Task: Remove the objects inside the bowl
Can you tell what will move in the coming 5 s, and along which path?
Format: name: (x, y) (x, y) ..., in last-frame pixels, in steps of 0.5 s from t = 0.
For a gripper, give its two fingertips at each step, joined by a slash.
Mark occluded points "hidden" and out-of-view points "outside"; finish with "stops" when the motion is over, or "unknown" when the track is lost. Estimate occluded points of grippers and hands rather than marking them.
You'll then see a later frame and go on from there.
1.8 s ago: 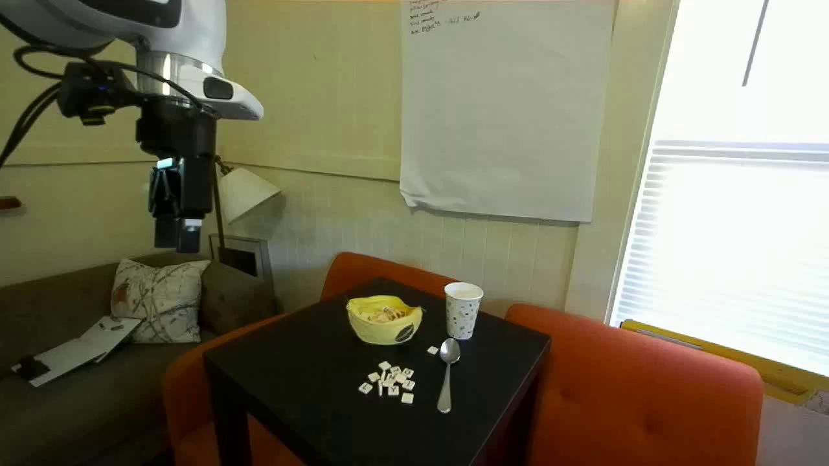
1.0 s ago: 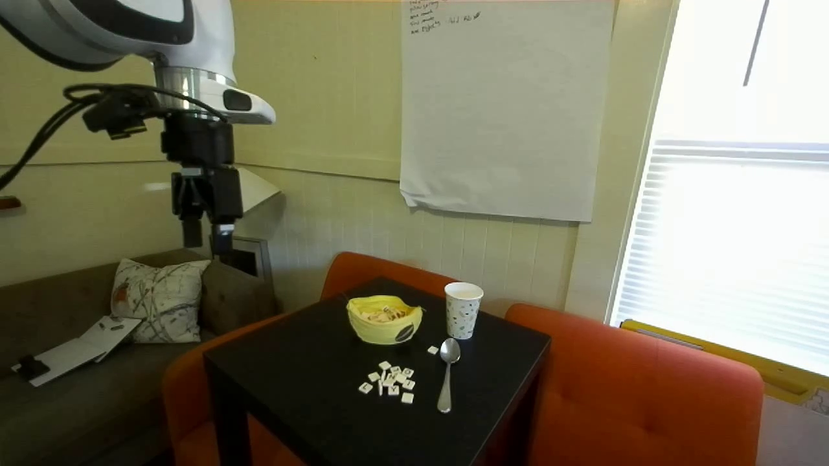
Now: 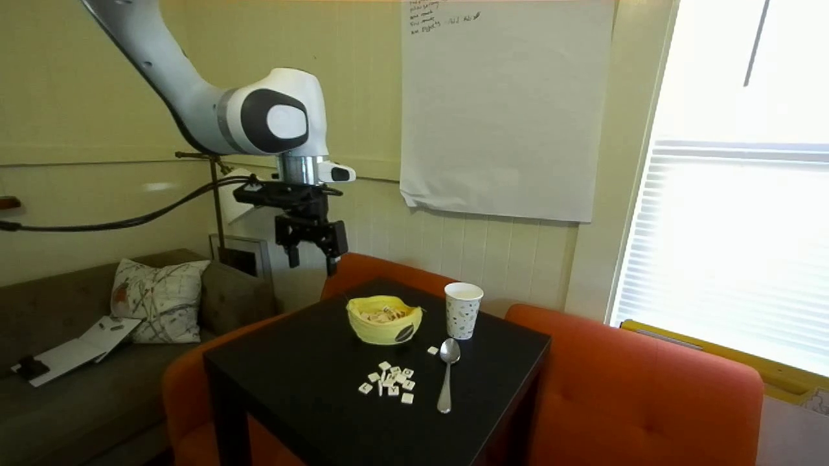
gripper: (332, 274)/(298, 266) (361, 283)/(329, 274) (364, 291)/(333, 281) (382, 312)/(353, 300) (390, 308)/(361, 297) (395, 311)/(370, 301) (399, 322)/(375, 312) (403, 329)/(379, 319) (398, 327)/(385, 322) (396, 324)/(389, 321) (393, 312)/(386, 310)

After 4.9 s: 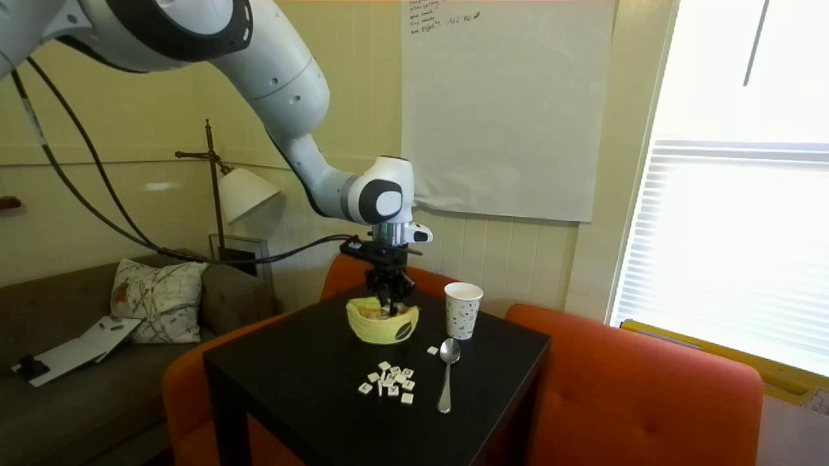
white letter tile: (387, 312) (389, 320) (388, 331) (384, 347) (379, 362) (377, 370) stops
gripper: (393, 316)/(386, 313) (394, 306)/(388, 302) (396, 353)/(393, 347) (397, 367)/(391, 353) (401, 317)/(385, 299) (399, 301)/(372, 288) (404, 303)/(370, 297) (408, 315)/(374, 313) (406, 322)/(378, 320) (398, 321)/(385, 320) (396, 315)/(388, 314)

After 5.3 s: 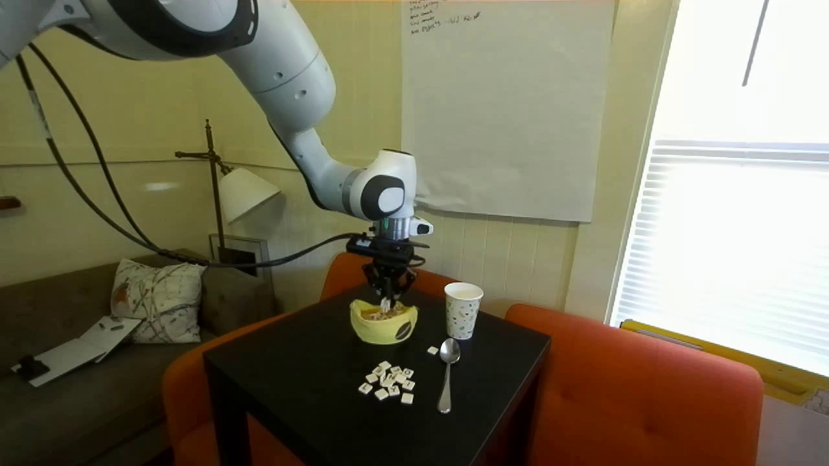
white letter tile: (385, 302) (386, 291) (399, 324) (390, 350) (386, 343) (383, 335) (380, 330) (384, 336) (384, 351) (373, 368) (373, 368)
white letter tile: (386, 308) (388, 297) (399, 332) (393, 360) (404, 365) (415, 369) (425, 373) stops
gripper: (393, 307)/(385, 305) (396, 295)/(389, 292) (409, 332)/(404, 328) (400, 363)/(396, 356) (400, 360)/(390, 344) (404, 357)/(391, 340) (399, 353)/(386, 334) (402, 362)/(391, 342) (399, 364)/(393, 353) (396, 359)/(395, 358) (395, 358)/(391, 350)

